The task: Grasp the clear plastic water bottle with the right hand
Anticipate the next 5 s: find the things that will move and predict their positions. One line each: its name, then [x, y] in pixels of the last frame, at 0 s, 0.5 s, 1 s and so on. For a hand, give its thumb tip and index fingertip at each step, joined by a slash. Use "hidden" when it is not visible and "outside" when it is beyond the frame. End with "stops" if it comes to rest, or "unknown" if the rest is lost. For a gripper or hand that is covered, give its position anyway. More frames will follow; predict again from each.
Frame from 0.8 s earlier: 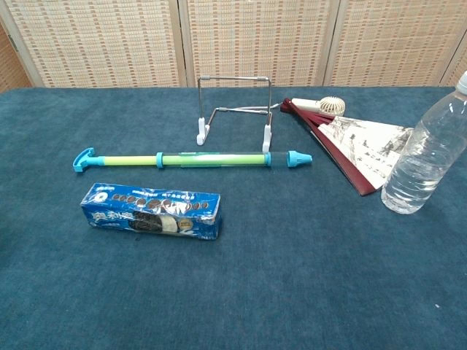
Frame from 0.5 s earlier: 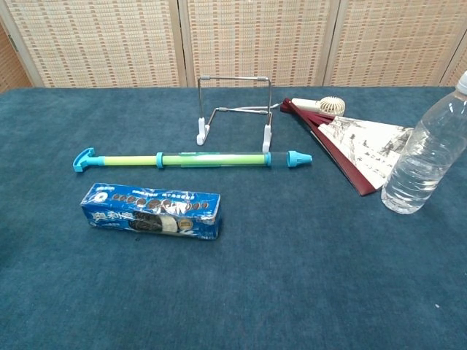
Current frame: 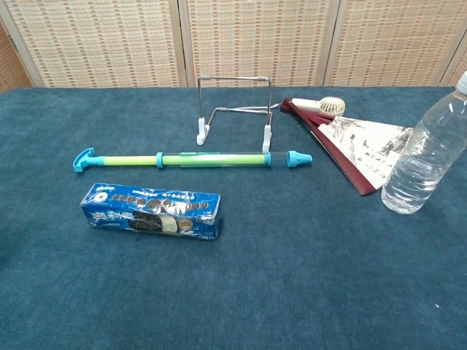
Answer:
clear plastic water bottle: [429, 150] [429, 150] [429, 150] [427, 148] [430, 146] [436, 143] [447, 139] [443, 137] [431, 127] [460, 120] [444, 136]
black five-fingered robot hand: outside outside [455, 167]/[449, 121] [429, 164]/[420, 113] [421, 153]/[414, 117] [434, 142]/[421, 116] [439, 148]/[425, 116] [436, 145]/[424, 114] [440, 116]/[426, 93] [450, 136]/[440, 104] [437, 146]/[424, 118]

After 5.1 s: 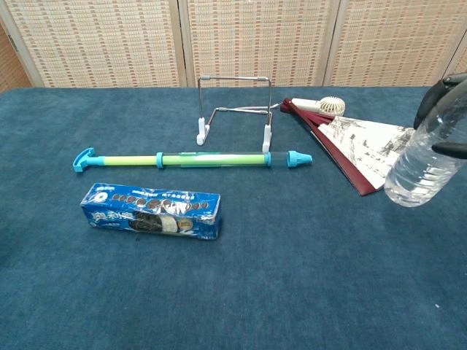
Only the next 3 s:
clear plastic water bottle: [438, 140] [439, 129] [423, 108] [439, 125] [428, 137] [423, 149] [424, 157]
black five-fingered robot hand: [433, 147]/[419, 121] [426, 142]/[417, 113] [408, 125]/[400, 94] [423, 138]/[417, 111] [419, 141]/[410, 119] [415, 150]/[405, 129] [414, 160]/[402, 139]

